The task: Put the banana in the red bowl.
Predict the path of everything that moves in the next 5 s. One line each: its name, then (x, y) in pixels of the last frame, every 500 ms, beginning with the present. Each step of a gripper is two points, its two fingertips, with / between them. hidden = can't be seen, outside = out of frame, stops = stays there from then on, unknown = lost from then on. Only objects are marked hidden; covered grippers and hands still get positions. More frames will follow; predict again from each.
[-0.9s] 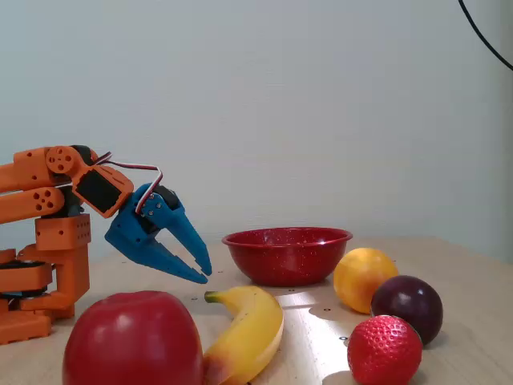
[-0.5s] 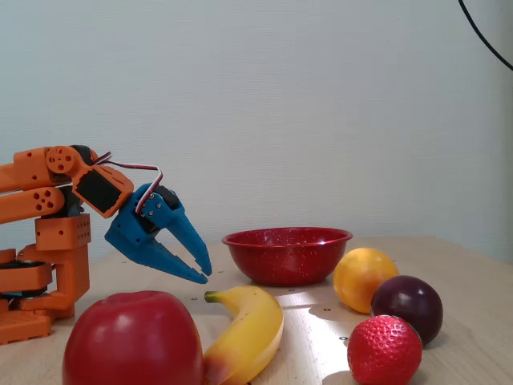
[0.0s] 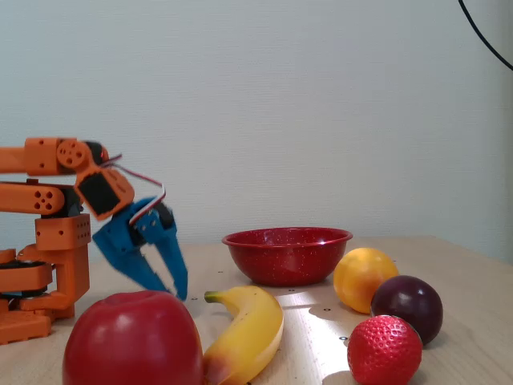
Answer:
blue robot gripper: (174, 302)/(183, 298) (187, 262)/(194, 255) (191, 238)/(200, 233) (210, 245)/(220, 243) (211, 269)/(275, 262) (211, 297)/(333, 259) (216, 322)/(350, 277) (219, 340)/(357, 308) (229, 337)/(359, 310) (234, 335)/(319, 336) (235, 335)/(298, 343)

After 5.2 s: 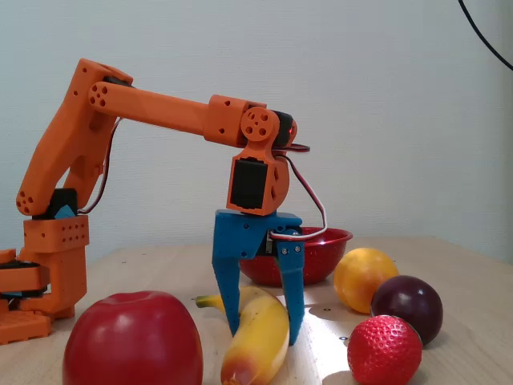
yellow banana: (254, 332) (230, 307) (250, 233) (259, 196) (279, 203) (303, 219) (318, 228) stops
blue robot gripper: (236, 335)/(291, 343) (213, 308)/(265, 318) (238, 245)/(287, 245) (254, 210)/(291, 199) (261, 211)/(296, 191) (265, 218)/(301, 192) (265, 223)/(297, 196) (260, 223)/(279, 205) (255, 222)/(261, 214) (231, 261)/(235, 252) (217, 274)/(221, 265)

